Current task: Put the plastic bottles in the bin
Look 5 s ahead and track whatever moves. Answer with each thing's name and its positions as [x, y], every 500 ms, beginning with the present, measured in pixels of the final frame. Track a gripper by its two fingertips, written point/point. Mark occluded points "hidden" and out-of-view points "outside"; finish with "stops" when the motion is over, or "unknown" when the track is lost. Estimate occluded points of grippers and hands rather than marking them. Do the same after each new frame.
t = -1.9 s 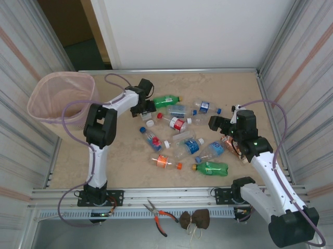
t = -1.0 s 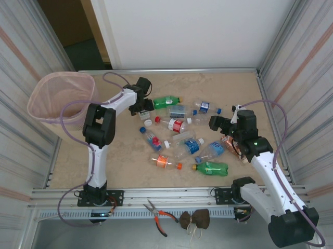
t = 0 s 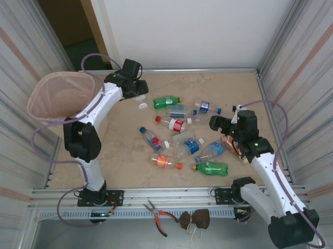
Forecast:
small clear bottle with white cap and printed label: [138, 94] [115, 72] [76, 75] [68, 103] hidden hidden hidden hidden hidden hidden hidden
robot's left gripper: [132, 93]/[144, 90] [108, 71]/[121, 66] [64, 75]/[77, 66] [56, 106]/[64, 94] [61, 122]/[66, 110] [67, 130]/[72, 120] [72, 134]/[77, 122] [72, 132]/[77, 117] [67, 119]/[71, 102] [70, 95]/[78, 79] [104, 88]/[118, 78]

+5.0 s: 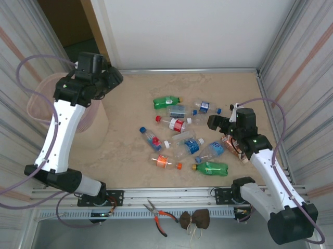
blue-capped bottle with red and blue label: [152, 140] [152, 140] [152, 140] [152, 140] [151, 140] [153, 139] [151, 134] [141, 116] [129, 93] [106, 77] [87, 88]
robot's left gripper: [104, 87]/[117, 77] [122, 123]/[135, 114] [133, 138]/[144, 127] [144, 145]/[155, 135] [150, 147]/[159, 138] [151, 145]/[159, 138] [150, 141]/[157, 134] [145, 123]/[153, 117] [127, 96]/[136, 95] [100, 79]/[111, 82] [68, 84]/[79, 88]

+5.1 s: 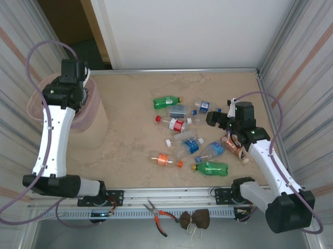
blue-capped bottle with red and blue label: [82, 91] hidden hidden hidden hidden hidden hidden hidden hidden [88, 128] [88, 128]
cream bin with pink liner: [68, 110] [68, 110] [68, 110] [68, 110] [68, 110] [68, 110] [81, 115] [84, 120] stops
robot's left gripper: [65, 88]/[76, 93] [61, 102]/[71, 107] [60, 111]/[70, 117] [59, 112]/[70, 117] [62, 113]/[76, 120] [61, 103]/[78, 108] [92, 94]/[107, 103] [111, 101]/[122, 113] [113, 90]/[124, 105] [151, 127]/[152, 143] [166, 149]/[163, 164]
robot's right gripper: [209, 116]/[226, 118] [208, 116]/[224, 119] [207, 112]/[224, 115] [206, 112]/[222, 115] [205, 113]/[221, 115] [203, 113]/[220, 114] [204, 116]/[221, 117] [204, 119]/[222, 120] stops

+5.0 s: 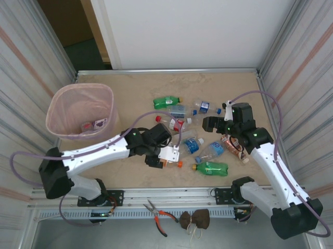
clear bottle with orange cap and orange label: [165, 160] [165, 160] hidden hidden [155, 117] [110, 86] [83, 100] [92, 114] [97, 121] [98, 125] [98, 129]
robot's left gripper: [166, 148]/[162, 163] [169, 155]/[165, 169] [166, 157]/[163, 167] [165, 152]/[163, 161] [159, 116]/[162, 127] [115, 88]/[125, 94] [89, 104]/[99, 105] [100, 124]/[109, 124] [104, 132]/[114, 131] [99, 124]/[114, 123] [88, 113]/[108, 113]
robot's right gripper: [205, 122]/[223, 122] [207, 122]/[225, 122] [207, 122]/[225, 122] [207, 122]/[225, 122] [207, 122]/[225, 122] [207, 122]/[225, 122] [205, 121]/[223, 121] [205, 121]/[223, 121] [203, 119]/[221, 119] [199, 118]/[216, 117] [199, 118]/[216, 117]

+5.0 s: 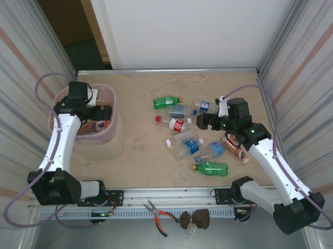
small clear bottle with white cap and printed label: [99, 126] [101, 121] [105, 109] hidden hidden hidden hidden hidden hidden hidden hidden
cream bin with pink liner: [86, 121] [88, 116] [94, 102] [101, 89] [102, 87] stops
robot's left gripper: [88, 113]/[108, 113] [91, 101]/[110, 101] [100, 86]/[117, 88] [109, 72]/[125, 75] [109, 67]/[125, 70] [107, 63]/[122, 66] [131, 80]/[146, 90] [163, 116]/[172, 128] [172, 131]/[178, 141] [179, 133]/[185, 141] [183, 132]/[187, 139]
robot's right gripper: [199, 118]/[216, 117] [198, 118]/[216, 116] [200, 117]/[217, 116] [201, 114]/[219, 113] [204, 113]/[223, 111] [205, 115]/[224, 114] [207, 125]/[226, 128] [212, 132]/[229, 140] [215, 130]/[232, 140] [217, 129]/[233, 139] [218, 129]/[234, 139]

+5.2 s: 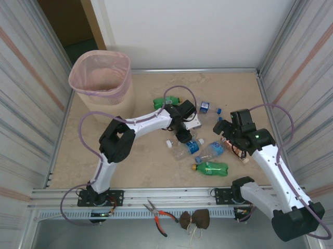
clear square bottle with white cap: [183, 138] [182, 134] [178, 117] [155, 91] [112, 62] [93, 65] [92, 79] [95, 86] [96, 88] [97, 90] [98, 90]
robot's left gripper: [184, 134]/[187, 140] [184, 132]/[187, 137] [185, 115]/[188, 121] [157, 83]/[162, 87] [109, 57]/[116, 58] [90, 63]/[97, 64] [87, 72]/[93, 74] [95, 84]/[101, 86] [97, 87]/[108, 91] [95, 76]/[108, 80] [99, 74]/[112, 76]

